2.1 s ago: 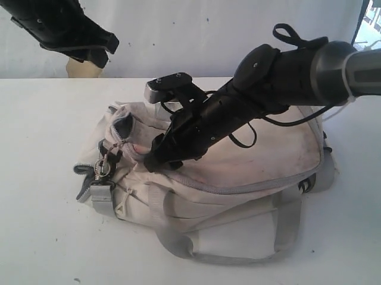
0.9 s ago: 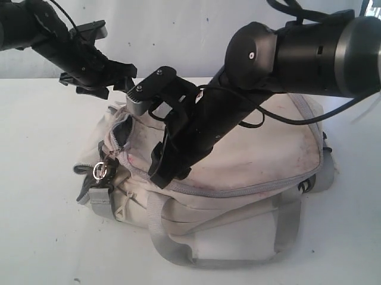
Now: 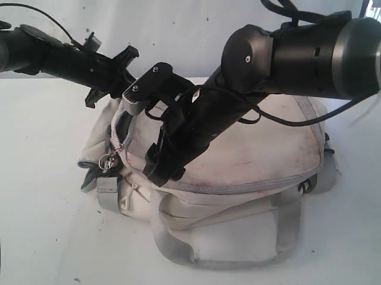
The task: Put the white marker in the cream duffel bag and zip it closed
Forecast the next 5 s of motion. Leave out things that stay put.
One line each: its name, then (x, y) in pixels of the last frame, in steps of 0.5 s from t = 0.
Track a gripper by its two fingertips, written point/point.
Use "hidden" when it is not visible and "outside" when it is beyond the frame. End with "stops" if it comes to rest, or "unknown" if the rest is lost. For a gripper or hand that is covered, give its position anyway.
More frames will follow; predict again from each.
cream duffel bag: (211, 165) (211, 162) (208, 162) (204, 164) stops
robot's left gripper: (145, 90)/(145, 89) (147, 78)/(148, 76) (141, 78)/(142, 77) (115, 92)/(129, 76) (95, 98)/(120, 86) (90, 126)/(103, 124) (84, 166)/(92, 182) (90, 159)/(110, 164) (108, 169)/(124, 172) (90, 172)/(101, 181) (113, 178)/(120, 190)
robot's right gripper: (147, 177)/(168, 147) (131, 178)/(152, 149) (146, 185)/(147, 183) (148, 195)/(150, 192) (130, 193)/(157, 171) (157, 188)/(191, 174) (177, 183)/(209, 169) stops

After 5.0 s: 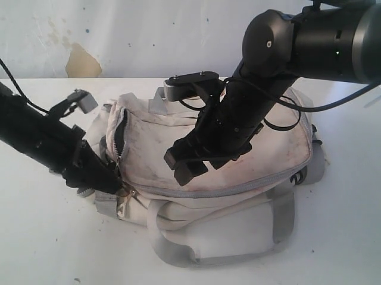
cream duffel bag: (207, 165) (207, 165) (207, 165) (206, 166) (206, 166) (205, 166) (205, 167) (204, 167) (198, 168) (190, 164) (189, 151)
robot's left gripper: (113, 178)/(120, 190) (123, 171)/(131, 186) (136, 183)/(140, 192) (124, 185)/(125, 186) (112, 185)/(113, 187) (109, 161)/(110, 163) (109, 151)/(111, 152) (113, 127)/(115, 127) (97, 111)/(99, 111) (92, 88)/(94, 88) (86, 64)/(93, 64)
robot's right gripper: (178, 183)/(210, 168) (177, 182)/(210, 167) (176, 178)/(208, 163) (174, 178)/(203, 163) (143, 188)/(161, 166) (131, 194)/(147, 169) (141, 184)/(142, 182) (148, 185)/(149, 183) (151, 185)/(152, 183) (155, 187)/(156, 185) (156, 168)/(158, 165)

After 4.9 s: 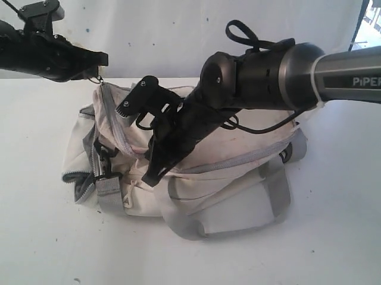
robot's left gripper: (92, 68)/(94, 68) (75, 64)/(100, 65) (62, 88)/(64, 88) (11, 134)/(11, 134) outside outside outside outside outside outside outside
robot's right gripper: (154, 165)/(155, 163) (140, 169)/(170, 144) (203, 152)/(215, 149) (285, 140)/(285, 140) (361, 151)/(361, 151) outside outside outside outside outside outside

